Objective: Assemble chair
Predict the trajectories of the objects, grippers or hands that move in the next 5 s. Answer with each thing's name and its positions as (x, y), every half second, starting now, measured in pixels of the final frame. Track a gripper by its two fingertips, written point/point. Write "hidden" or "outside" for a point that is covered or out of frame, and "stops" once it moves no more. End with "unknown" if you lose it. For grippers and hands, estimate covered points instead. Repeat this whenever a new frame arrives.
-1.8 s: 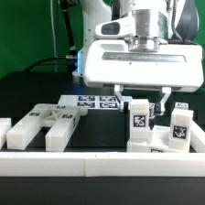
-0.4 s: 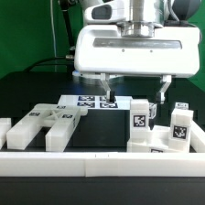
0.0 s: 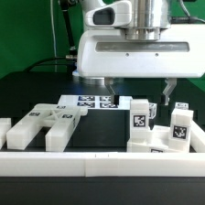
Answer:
gripper: (119, 104)/(158, 104) (122, 108)/(161, 108) (133, 108)/(150, 108) (133, 107)/(150, 109) (135, 107)/(149, 110) (139, 107)/(148, 112) (134, 106)/(156, 115) (130, 108)/(164, 114) (127, 110)/(166, 112) (124, 112)/(163, 110) (128, 112)/(156, 110)

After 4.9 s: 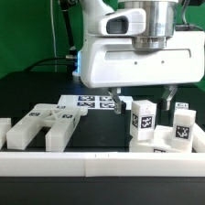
white chair leg: (143, 121) (144, 121) (145, 121) (146, 122) (148, 122) (148, 122) (148, 122) (148, 122) (148, 122) (145, 123) (144, 123)
white chair seat: (161, 143) (163, 143) (164, 143) (165, 143) (166, 143) (166, 143) (166, 143) (166, 143) (166, 143) (163, 143) (162, 144)
white chair leg: (184, 130) (185, 130) (186, 129) (188, 129) (190, 128) (190, 128) (190, 128) (190, 128) (190, 128) (186, 129) (185, 129)
gripper: (124, 113)/(159, 110) (134, 112)/(150, 111) (137, 111)/(154, 112) (139, 111)/(154, 113) (142, 110)/(153, 114) (135, 109)/(161, 117) (128, 111)/(166, 114) (126, 113)/(166, 112) (126, 115)/(161, 111) (135, 114)/(151, 112) (135, 113)/(153, 113)

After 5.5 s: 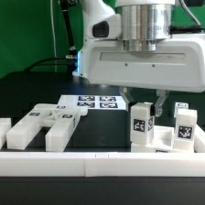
white chair leg: (142, 124) (144, 124) (146, 124) (146, 124) (146, 124) (146, 124) (146, 124) (146, 125) (145, 125) (148, 125) (150, 125)
white chair seat: (162, 144) (164, 144) (165, 144) (165, 144) (165, 144) (165, 144) (165, 144) (165, 144) (166, 143) (167, 143) (168, 143)
white chair leg: (185, 129) (187, 130) (187, 130) (187, 130) (187, 130) (187, 130) (187, 130) (188, 130) (189, 129) (191, 128) (192, 127)
gripper: (136, 113)/(152, 115) (140, 112)/(153, 116) (133, 110)/(165, 117) (127, 112)/(167, 114) (127, 115)/(164, 113) (127, 116)/(160, 112) (135, 115)/(151, 113) (138, 113)/(156, 114) (140, 113)/(155, 116) (145, 112)/(157, 116) (141, 111)/(163, 118)

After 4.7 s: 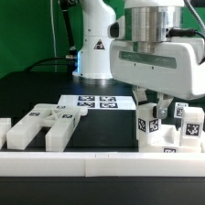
white chair leg: (149, 125) (150, 125) (151, 125) (151, 125) (150, 125) (149, 125) (150, 125) (151, 125) (153, 125) (155, 125) (155, 125)
gripper: (146, 112)/(157, 116) (139, 110)/(168, 118) (134, 111)/(172, 116) (130, 114)/(170, 114) (129, 115)/(166, 113) (139, 115)/(156, 114) (141, 114)/(159, 115) (146, 113)/(160, 116) (149, 112)/(160, 117) (147, 110)/(165, 119) (140, 111)/(172, 118)

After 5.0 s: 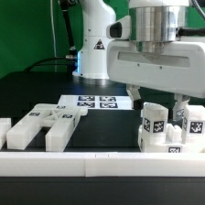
white chair leg: (155, 125) (155, 125) (155, 125) (154, 125) (150, 125) (145, 125) (142, 124) stops
white chair seat: (170, 142) (170, 142) (170, 142) (169, 142) (167, 142) (164, 143) (161, 143) stops
white chair leg: (194, 125) (194, 125) (194, 125) (193, 126) (190, 127) (186, 129) (183, 130) stops
gripper: (140, 111)/(172, 118) (136, 112)/(174, 116) (133, 114)/(173, 114) (136, 115)/(167, 114) (143, 115)/(161, 114) (137, 114)/(154, 115) (126, 112)/(158, 117) (127, 101)/(165, 104) (129, 98)/(167, 101) (135, 105)/(171, 107) (130, 119)/(165, 123)

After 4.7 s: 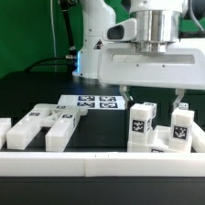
white chair leg: (140, 124) (140, 124) (140, 124) (140, 124) (136, 115) (133, 107) (122, 89) (119, 96) (112, 104) (103, 114) (102, 122)
white chair seat: (160, 143) (160, 143) (160, 143) (160, 143) (157, 136) (153, 128) (144, 113) (142, 113) (136, 113) (129, 112) (129, 114)
white chair leg: (182, 130) (182, 130) (182, 130) (182, 130) (178, 121) (174, 111) (166, 92) (161, 102) (152, 113) (141, 125) (137, 132)
gripper: (134, 110)/(170, 113) (128, 123)/(162, 128) (129, 128)/(162, 133) (129, 134)/(161, 139) (139, 136)/(151, 138) (137, 124)/(150, 126) (129, 101)/(143, 103) (125, 98)/(138, 100) (118, 92)/(131, 94) (115, 90)/(127, 93) (106, 90)/(126, 96)

